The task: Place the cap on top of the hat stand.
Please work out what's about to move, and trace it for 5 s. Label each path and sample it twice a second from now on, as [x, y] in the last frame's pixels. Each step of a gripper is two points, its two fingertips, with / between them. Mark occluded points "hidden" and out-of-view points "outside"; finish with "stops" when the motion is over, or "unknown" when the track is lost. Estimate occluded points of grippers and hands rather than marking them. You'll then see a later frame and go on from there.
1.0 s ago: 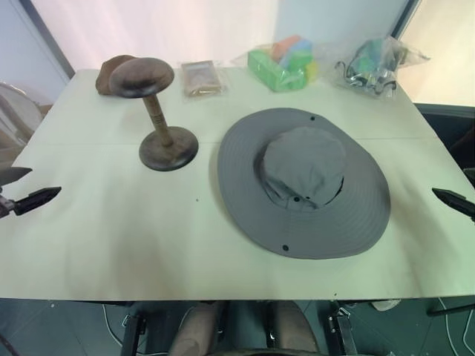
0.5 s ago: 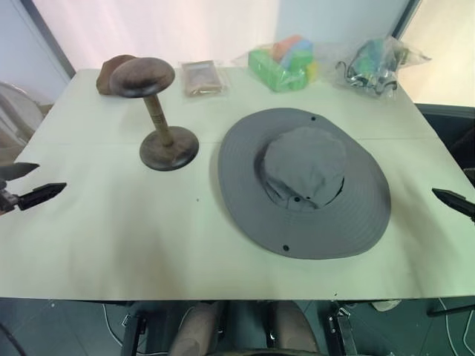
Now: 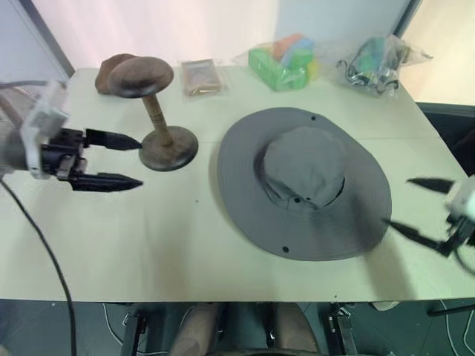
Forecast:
gray wide-brimmed hat: [304, 180] [304, 180] [304, 173] [303, 165] [234, 97] [147, 12] [136, 55] [125, 98] [119, 124] [116, 125] [114, 126]
left gripper: [142, 146]/[143, 183] [183, 154]/[175, 191] [185, 151]/[177, 188] [184, 148]/[177, 184] [117, 118]/[117, 146] [30, 82]/[42, 99] outside outside outside outside [0, 182]/[4, 196]
right gripper: [406, 180]/[381, 219] [364, 242]/[347, 280] [347, 223]/[335, 245] [330, 214]/[327, 220] [294, 121]/[294, 125] [249, 3]/[250, 7] [227, 57]/[228, 61] [205, 111]/[206, 115] [203, 138]/[203, 147] [255, 122]/[251, 149] [296, 109]/[289, 150]

